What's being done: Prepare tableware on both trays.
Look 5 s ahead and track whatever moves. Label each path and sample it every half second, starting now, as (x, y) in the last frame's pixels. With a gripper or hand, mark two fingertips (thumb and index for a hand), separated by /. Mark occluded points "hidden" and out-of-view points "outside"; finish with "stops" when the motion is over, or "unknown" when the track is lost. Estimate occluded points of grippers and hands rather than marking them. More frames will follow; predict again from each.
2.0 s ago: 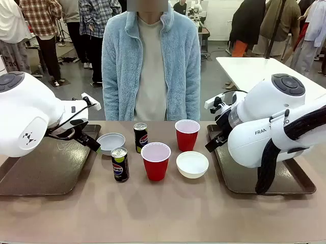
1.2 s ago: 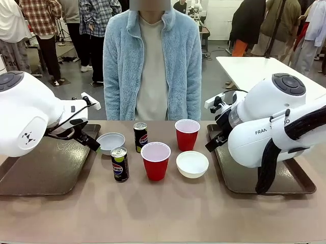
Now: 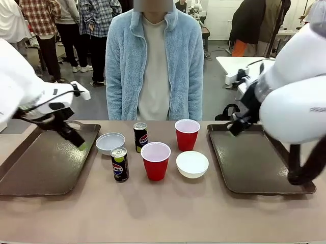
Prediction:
black Pepsi can: (141, 137) (141, 137) (141, 137) (141, 137) (141, 137) (141, 137) (141, 137) (141, 137) (141, 137) (141, 137) (142, 127)
hand on the left: outside outside outside outside outside outside (120, 118)/(117, 124) (129, 115)/(123, 124) (138, 123)/(126, 137) (143, 124)/(137, 137) (143, 115)/(140, 128)
robot's left gripper: (83, 148)/(67, 136) (58, 161)/(44, 148) (58, 158)/(43, 148) (25, 136)/(20, 142) outside outside outside stops
robot's right gripper: (254, 122)/(233, 135) (283, 154)/(262, 169) (280, 156)/(260, 165) (303, 164)/(291, 151) outside/(318, 129) outside outside outside outside (315, 145)/(294, 127) (264, 150)/(234, 141)

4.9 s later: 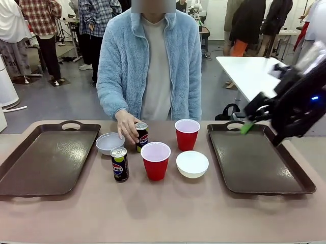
black Pepsi can: (142, 137) (146, 89) (148, 67) (85, 101) (48, 126) (40, 132) stops
white bowl: (193, 164) (193, 164) (193, 164) (193, 164) (193, 164) (193, 164) (188, 164) (184, 163) (186, 147) (222, 147) (240, 141)
hand on the left: (144, 124)/(139, 137) (139, 79)/(146, 94) (140, 60)/(151, 70) (90, 88)/(74, 99) (53, 119)/(36, 117) (53, 111)/(44, 108) outside outside outside outside outside
robot's right gripper: (274, 145)/(245, 134) (252, 160)/(222, 155) (250, 161)/(221, 155) (223, 166)/(195, 162) (218, 162)/(193, 159) (207, 167)/(200, 167) (206, 167)/(201, 166) (201, 163)/(200, 163) (206, 148)/(204, 148) (239, 149)/(238, 148) (262, 142)/(261, 141)

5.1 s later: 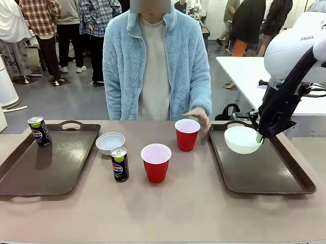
red plastic cup: (187, 135) (187, 135) (212, 121) (230, 127) (247, 132) (257, 136) stops
white bowl: (243, 140) (247, 142) (259, 146) (260, 151) (260, 156) (253, 160) (247, 160) (248, 166) stops
hand on the right: (183, 115)/(205, 128) (179, 127)/(198, 134) (201, 116)/(225, 119) (200, 118)/(220, 121) (200, 121)/(214, 124) outside outside outside outside outside outside
robot's right gripper: (262, 142)/(261, 141) (264, 144)/(263, 143) (277, 147)/(276, 147) (303, 158)/(302, 158) (293, 157)/(291, 157) (270, 160)/(268, 160) (263, 160)/(262, 160) (271, 164)/(254, 163) (277, 156)/(253, 155) (290, 140)/(262, 138) (290, 141)/(263, 140)

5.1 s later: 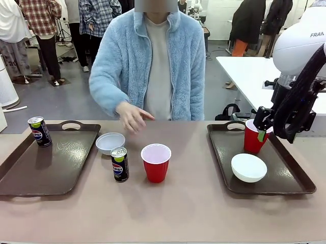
red plastic cup: (156, 163) (156, 163) (158, 122) (153, 54) (153, 52) (136, 66) (94, 100) (55, 132) (35, 148) stops
hand on the left: (154, 118)/(145, 127) (165, 146)/(149, 162) (158, 107)/(152, 132) (151, 42)/(158, 55) (151, 40)/(160, 50) (137, 54)/(138, 64) (102, 89)/(85, 97) (68, 123)/(37, 126) (55, 139)/(19, 138) (63, 132)/(29, 133) outside
robot's left gripper: outside outside outside outside outside outside outside outside (33, 115)/(8, 117) (59, 119)/(34, 116) (61, 121)/(36, 118)
robot's right gripper: (290, 142)/(262, 140) (290, 142)/(262, 140) (293, 142)/(265, 139) (324, 125)/(306, 108) outside outside outside stops

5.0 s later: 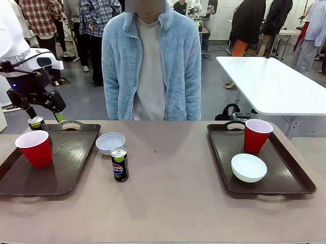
black Pepsi can: (120, 165) (120, 165) (120, 165) (120, 165) (120, 165) (120, 165) (134, 130) (155, 74) (176, 83) (221, 126) (230, 135)
hand on the right: outside outside outside outside (152, 115)/(154, 124) (120, 147)/(124, 166) (135, 118)/(133, 133) (158, 69)/(152, 77) (177, 79)/(176, 81) (214, 122)/(228, 120) outside
robot's left gripper: (61, 121)/(36, 118) (63, 120)/(39, 117) (93, 121)/(73, 116) (101, 128)/(84, 121) (103, 137)/(89, 131) (74, 145)/(60, 136) (57, 148)/(43, 137) (59, 148)/(46, 138) (93, 134)/(74, 130) (109, 128)/(88, 126) (113, 137)/(92, 135)

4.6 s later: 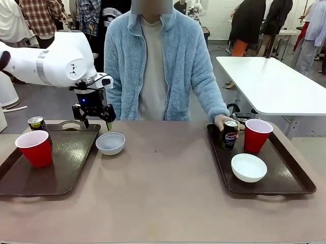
pale grey-blue bowl: (111, 144) (111, 144) (111, 144) (112, 144) (115, 144) (94, 146) (74, 147) (53, 149) (52, 152) (52, 158) (52, 164)
robot's left gripper: (110, 130)/(89, 128) (113, 138)/(93, 136) (111, 143)/(96, 141) (107, 146)/(101, 145) (105, 144)/(104, 144) (92, 142)/(91, 141) (56, 140)/(55, 140) (41, 148)/(40, 148) (41, 151)/(40, 151) (41, 156)/(40, 156) (40, 164)/(39, 164)

